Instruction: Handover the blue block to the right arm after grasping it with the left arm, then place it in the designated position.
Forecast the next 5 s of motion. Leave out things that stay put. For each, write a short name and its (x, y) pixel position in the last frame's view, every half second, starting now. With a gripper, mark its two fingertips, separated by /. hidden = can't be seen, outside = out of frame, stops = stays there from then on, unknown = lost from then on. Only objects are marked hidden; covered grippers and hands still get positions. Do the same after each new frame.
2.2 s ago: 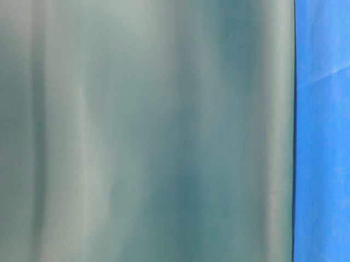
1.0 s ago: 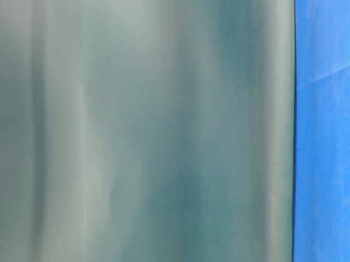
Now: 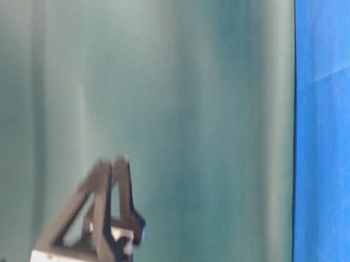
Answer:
left gripper: (104, 161)/(122, 157) (110, 60)/(126, 75) (137, 57)/(149, 74) (182, 68)/(185, 84) (184, 69)/(186, 85) (185, 69)/(187, 86) (186, 70)/(188, 86) (208, 74)/(206, 90) (226, 77)/(221, 92) outside outside

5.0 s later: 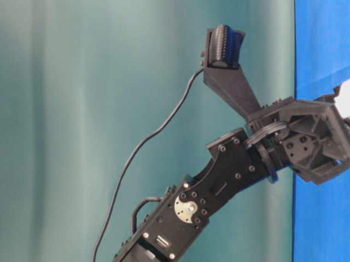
blue block: hidden hidden hidden hidden (289, 91) (190, 89) (148, 87) (148, 87) (130, 93) (100, 105) (75, 144)
left gripper: outside outside outside outside (304, 91)/(298, 100) (205, 87)/(198, 100) (162, 85)/(160, 102) (162, 85)/(160, 102) (140, 89)/(142, 108) (104, 97)/(112, 119) (76, 137)/(94, 150)

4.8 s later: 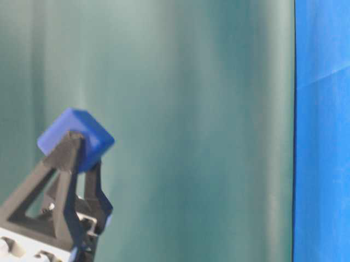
blue block: (75, 141) (75, 148) (75, 148) (76, 149) (75, 148) stops
left gripper: (77, 134)/(95, 147) (74, 141)/(94, 153) (75, 141)/(95, 153) (76, 142)/(96, 153) (75, 141)/(95, 153) stops
right gripper: outside outside outside outside outside outside outside outside outside (102, 117)/(36, 134) (104, 149)/(36, 164)

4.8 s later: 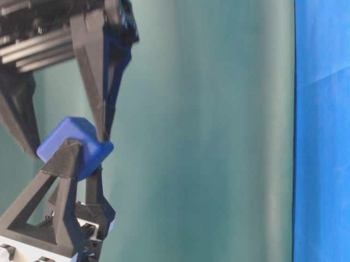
blue block: (75, 148) (70, 148) (71, 148) (72, 148) (69, 148) (66, 141) (60, 103) (56, 76) (55, 63) (64, 53) (69, 49)
left gripper: (74, 141)/(95, 153) (71, 142)/(91, 153) (72, 142)/(92, 153) (73, 141)/(93, 153) (64, 142)/(91, 150) (56, 148)/(89, 150) (52, 175)/(84, 166) (48, 187)/(81, 176) stops
right gripper: (104, 141)/(36, 156) (104, 160)/(36, 175) (105, 161)/(40, 173) (106, 161)/(43, 172) (102, 160)/(40, 172) (97, 152)/(37, 164) (87, 111)/(36, 125) (82, 84)/(33, 98) (66, 71)/(35, 86) (58, 64)/(54, 69) (57, 62)/(65, 58)

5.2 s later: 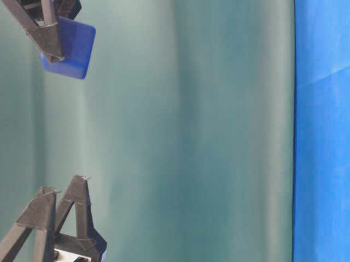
blue block: (68, 48) (68, 48) (70, 47) (95, 36) (122, 22) (143, 9) (143, 9) (182, 21) (261, 47) (347, 71) hidden
right gripper: (55, 61)/(65, 57) (55, 61)/(65, 57) (58, 61)/(67, 56) (87, 50)/(89, 48) (118, 35)/(114, 37) (138, 19)/(130, 26) (139, 19)/(131, 26) (184, 35)/(168, 43) (273, 63)/(246, 71) (349, 81)/(346, 91) (349, 87)/(349, 94)

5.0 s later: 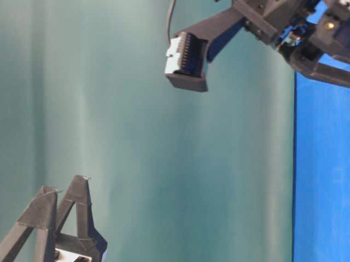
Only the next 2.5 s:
right gripper: (349, 87)/(349, 94) (349, 89)/(349, 97) (349, 92)/(349, 99) (323, 82)/(322, 90) (255, 55)/(254, 63) (188, 28)/(185, 36)

